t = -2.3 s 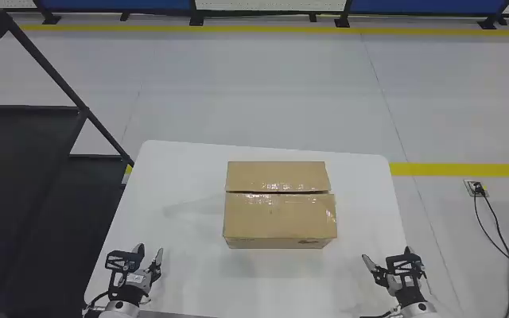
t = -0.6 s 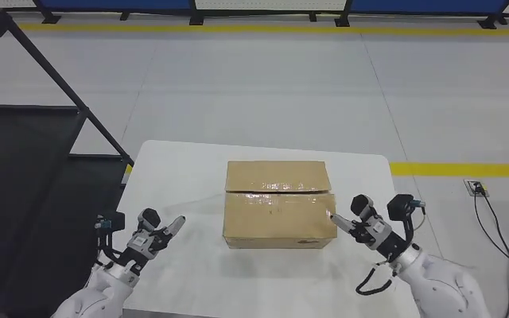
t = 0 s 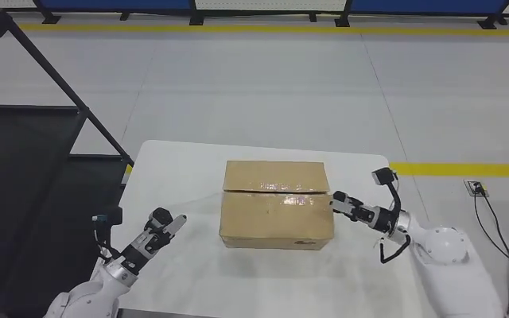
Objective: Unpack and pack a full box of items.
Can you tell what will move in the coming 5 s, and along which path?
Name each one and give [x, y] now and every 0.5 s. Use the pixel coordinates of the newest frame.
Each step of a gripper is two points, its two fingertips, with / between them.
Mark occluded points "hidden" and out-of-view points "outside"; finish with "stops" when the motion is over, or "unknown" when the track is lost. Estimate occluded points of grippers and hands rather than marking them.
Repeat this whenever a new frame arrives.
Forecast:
cardboard box: [277, 205] [277, 205] [276, 206] [276, 214] [277, 221] [277, 221] [277, 218] [277, 207] [277, 212] [277, 207] [277, 206]
robot's left gripper: [164, 212]/[184, 217] [170, 212]/[190, 217] [181, 215]/[206, 224] [195, 233]/[224, 253] [198, 238]/[229, 258] [197, 238]/[228, 257] [196, 239]/[228, 258] [196, 241]/[228, 260] [198, 244]/[229, 263] [197, 242]/[228, 261] [175, 228]/[205, 243]
robot's right gripper: [332, 204]/[331, 198] [354, 210]/[333, 198] [340, 255]/[325, 228] [334, 258]/[325, 241] [342, 207]/[329, 212] [327, 190]/[317, 209] [326, 149]/[313, 174] [315, 123]/[317, 147] [301, 127]/[313, 145] [296, 122]/[303, 141] [267, 172]/[275, 189]

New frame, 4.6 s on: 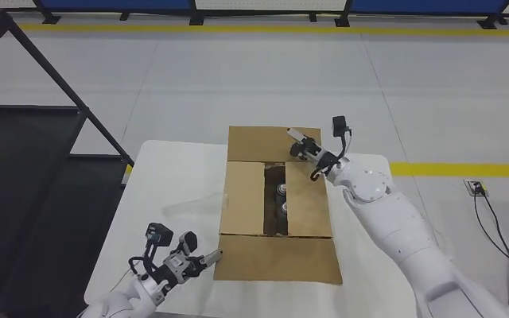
robot's left gripper: [191, 235]/[222, 254] [176, 229]/[205, 244] [177, 230]/[207, 246] [187, 228]/[222, 251] [194, 214]/[233, 230] [186, 209]/[223, 216] [163, 215]/[197, 216] [157, 225]/[191, 224] [146, 218]/[181, 218] [158, 198]/[194, 221] [246, 210]/[275, 231]
robot's right gripper: [289, 128]/[294, 146] [264, 177]/[274, 194] [252, 182]/[263, 201] [250, 165]/[249, 190] [236, 164]/[233, 188] [235, 173]/[230, 193] [278, 159]/[263, 178] [323, 164]/[297, 177] [335, 167]/[306, 180] [352, 181]/[326, 184] [403, 196]/[368, 196]

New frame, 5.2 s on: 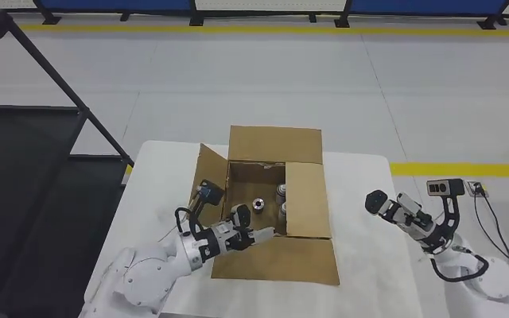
cardboard box: [270, 204] [270, 204] [268, 204] [268, 204] [269, 204] [270, 204] [272, 204] [278, 204] stops
robot's left gripper: [246, 211]/[275, 232] [251, 207]/[276, 212] [246, 207]/[261, 205] [272, 210]/[293, 208] [287, 212]/[309, 210] [301, 202]/[321, 202] [326, 195]/[354, 198] [341, 210]/[378, 216] [345, 209]/[383, 216] [316, 175]/[340, 180] [201, 184]/[203, 189]
robot's right gripper: [403, 196]/[367, 195] [430, 183]/[380, 183] [453, 181]/[398, 179] [478, 186]/[417, 181] [485, 189]/[422, 183] [495, 190]/[430, 183] outside/[446, 186] outside/[459, 184] outside/[466, 183] outside/[446, 160] [351, 170]/[351, 164]

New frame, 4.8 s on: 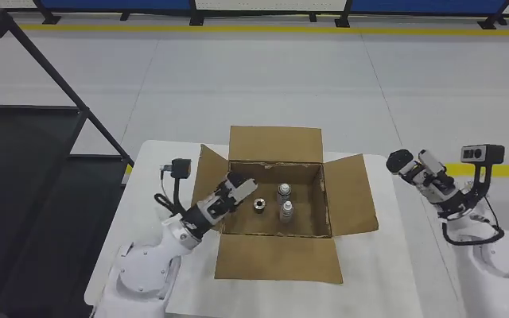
white spray bottle: [286, 211] [286, 211] [286, 211] [286, 210] [286, 210] [336, 171] [384, 188] [397, 208] [394, 213] hidden hidden
robot's left gripper: [243, 176]/[255, 183] [184, 190]/[179, 195] [173, 193]/[161, 188] [164, 195]/[148, 189] stops
robot's right gripper: [428, 153]/[392, 154] [338, 172]/[343, 166] [279, 207]/[309, 187] [273, 220]/[307, 199] [280, 211]/[287, 206] [314, 172]/[322, 170] [401, 181]/[411, 183] [388, 206]/[397, 208] [377, 207]/[409, 215] [387, 158]/[438, 168] [284, 197]/[322, 180]

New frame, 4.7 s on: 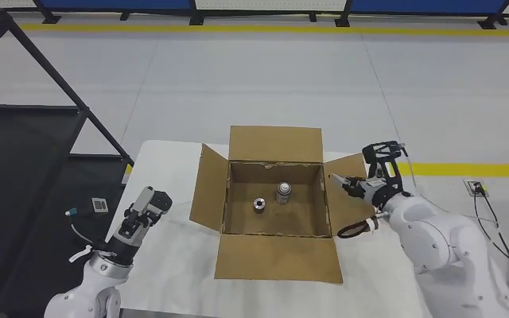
aerosol can: [284, 194] [283, 191] [281, 188] [280, 185] [328, 173] [402, 223] [398, 242] [394, 242] stops
robot's right gripper: [327, 177]/[373, 168] [273, 203]/[309, 185] [265, 201]/[297, 186] [269, 186]/[279, 182] [318, 172]/[332, 168] [395, 219]/[409, 221] [393, 236]/[406, 240] [385, 235]/[405, 242] [389, 193]/[433, 208] [272, 194]/[309, 176] [242, 217]/[274, 195]

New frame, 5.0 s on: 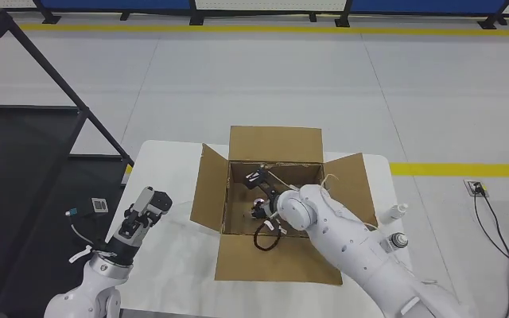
small metal cylinder: [259, 205] [258, 194] [257, 183] [322, 193] [368, 229] [373, 260] [370, 258] [366, 260] [362, 261] stops
robot's right gripper: [242, 217]/[274, 195] [246, 212]/[268, 198] [248, 185]/[256, 181] [316, 184]/[327, 181] [374, 230]/[385, 231] [368, 257]/[378, 259] [366, 254]/[375, 257] [358, 255]/[378, 260] [354, 246]/[376, 251] [345, 230]/[345, 230] [326, 230]/[327, 230]

